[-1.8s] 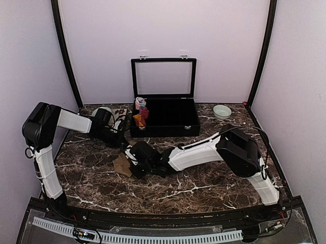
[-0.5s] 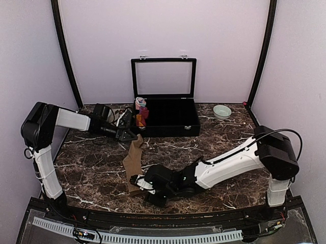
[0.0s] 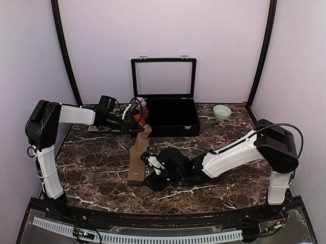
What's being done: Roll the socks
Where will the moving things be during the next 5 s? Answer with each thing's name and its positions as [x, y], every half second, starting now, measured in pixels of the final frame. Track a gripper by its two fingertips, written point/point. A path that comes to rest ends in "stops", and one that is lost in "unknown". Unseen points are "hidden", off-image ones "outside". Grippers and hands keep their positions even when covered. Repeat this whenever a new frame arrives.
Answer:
robot's left gripper: [143, 130]/[143, 130] [135, 125]/[141, 131] [105, 120]/[113, 135] [106, 154]/[107, 171] [107, 159]/[106, 175] [114, 170]/[112, 182] [123, 175]/[121, 183] [126, 176]/[124, 184] [128, 176]/[126, 183] [127, 174]/[126, 180] [128, 174]/[127, 183]
robot's right gripper: [143, 182]/[151, 176] [138, 177]/[146, 171] [140, 184]/[145, 172] [136, 183]/[139, 173] [137, 186]/[138, 181] [137, 184]/[137, 184] [137, 183]/[137, 183] stops

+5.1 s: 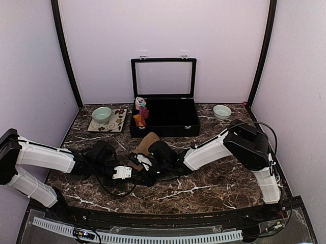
brown ribbed sock: [140, 159] [140, 159] [139, 160] [138, 161] [137, 162] [137, 164] stops
robot's left gripper: [128, 175]/[127, 181] [127, 179]/[126, 180] [127, 181]/[127, 182] [127, 184]/[126, 185] [128, 187]/[128, 188] [130, 188]/[130, 189] [127, 189]/[127, 190] [125, 190]/[125, 191] stops
robot's right gripper: [135, 182]/[135, 181] [134, 182]/[136, 180] [138, 175]/[142, 172] [131, 164]/[132, 163] [147, 164]/[148, 163] [147, 177]/[151, 172] [137, 194]/[140, 187] [132, 193]/[134, 186] [133, 195]/[135, 187] [136, 196]/[139, 188] [131, 194]/[133, 187]

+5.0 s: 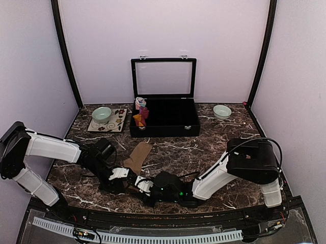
robot's left gripper: [125, 191]/[124, 192] [124, 191]/[124, 192] [124, 182]/[121, 195] [116, 176]/[113, 191] [119, 186]/[113, 198] [125, 190]/[121, 197] [129, 187]/[125, 192] [129, 184]/[124, 192] [129, 187]/[125, 194] [129, 188]/[126, 193] [131, 187]/[131, 188]
robot's right gripper: [130, 194]/[133, 187] [131, 191]/[132, 189] [133, 191]/[133, 191] [134, 192]/[134, 191] [133, 189]/[134, 189] stops

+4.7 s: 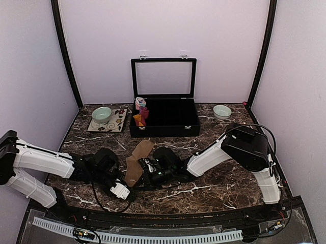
brown ribbed sock: [136, 163] [136, 165] [136, 167] [136, 168] [138, 169] [153, 166] [160, 165] [163, 168] stops
robot's left gripper: [130, 188]/[129, 190] [130, 188]/[130, 189] [126, 196]/[126, 196] [125, 199]/[124, 200] [125, 200]/[124, 200] [142, 191]/[141, 192] [152, 196]/[152, 197] [155, 200]/[155, 201] [154, 201]/[154, 201] [153, 200]/[153, 200] [152, 199]/[152, 200]
robot's right gripper: [135, 188]/[135, 188] [134, 184]/[142, 186] [166, 165]/[171, 165] [160, 157]/[165, 157] [138, 160]/[141, 159] [166, 151]/[169, 150] [184, 154]/[192, 152] [169, 207]/[172, 196] [156, 208]/[157, 197] [157, 207]/[157, 198] [156, 203]/[157, 198]

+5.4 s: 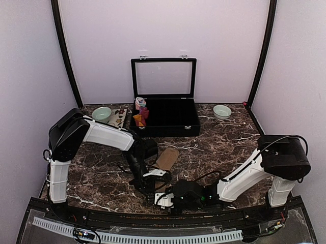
robot's left gripper: [153, 197]/[151, 199] [143, 180]/[138, 191] [140, 179]/[135, 189] [142, 193]/[135, 202] [147, 191]/[143, 198] [150, 188]/[145, 197] [150, 190]/[146, 199] [149, 194]/[147, 198] [150, 194]/[150, 195] [151, 195]/[150, 196] [151, 199]/[151, 200]
robot's right gripper: [157, 201]/[157, 200] [156, 201]/[156, 201] [154, 199]/[154, 199] [155, 199]/[155, 198] [156, 198]/[156, 198] [156, 198]/[156, 198] [156, 198]/[156, 198] [156, 198]/[156, 198] [158, 194]/[163, 192] [173, 197]/[180, 192] [157, 212]/[168, 189]

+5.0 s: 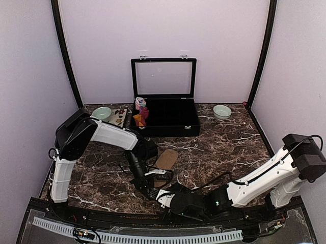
robot's left gripper: [151, 199]/[151, 200] [149, 202]/[148, 202] [148, 201]/[148, 202] [148, 201]/[148, 202] [139, 187]/[133, 201] [129, 173]/[121, 195] [141, 195]/[131, 206] [149, 197]/[143, 204] [150, 198]/[150, 199] [150, 199]/[150, 200] [152, 203]/[151, 203]
robot's right gripper: [157, 212]/[168, 189] [158, 208]/[161, 198] [152, 206]/[154, 197] [153, 203]/[153, 203] [152, 204]/[152, 204] [155, 203]/[156, 202] [155, 201]/[155, 201] [155, 201]/[155, 201] [155, 201]/[156, 201] [153, 194]/[165, 189] [183, 184]/[200, 180]

